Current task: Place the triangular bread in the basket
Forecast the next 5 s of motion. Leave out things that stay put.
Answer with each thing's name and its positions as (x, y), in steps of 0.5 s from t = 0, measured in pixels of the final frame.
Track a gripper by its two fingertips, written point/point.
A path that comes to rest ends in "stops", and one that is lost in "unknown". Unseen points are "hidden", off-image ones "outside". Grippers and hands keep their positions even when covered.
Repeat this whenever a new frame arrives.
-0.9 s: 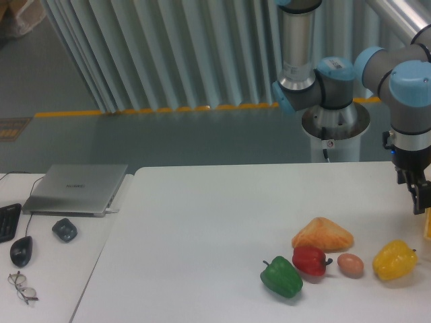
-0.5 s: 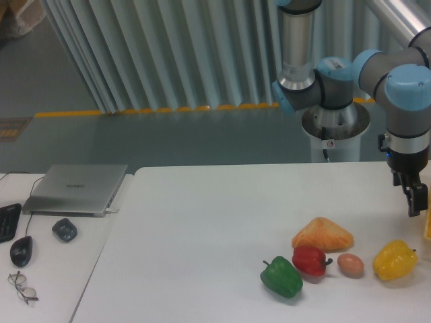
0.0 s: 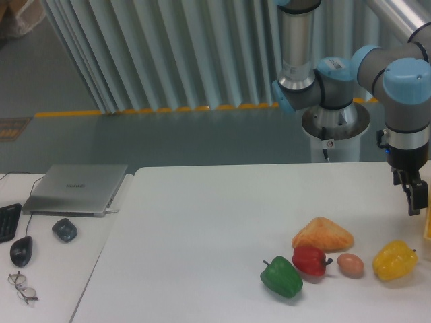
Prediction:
triangular bread: (323, 236) (323, 236) (323, 236) (323, 236) (323, 236) (323, 236) (323, 236) (323, 236) (324, 235) (333, 221) (383, 196)
gripper: (417, 212)/(401, 185) (417, 213)/(401, 186) (414, 217)/(397, 189) (363, 223)/(344, 197) (329, 213)/(310, 189) (328, 225)/(309, 200) (330, 237)/(313, 212) (336, 246)/(319, 220) (328, 236)/(326, 233) (334, 219)/(334, 219) (388, 191)/(388, 191)

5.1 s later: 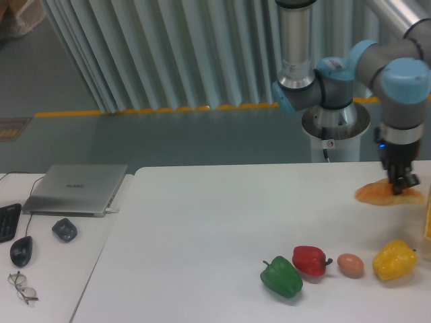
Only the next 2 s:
triangular bread: (389, 193) (430, 179) hidden hidden hidden
gripper: (396, 190)/(396, 190) outside outside outside outside

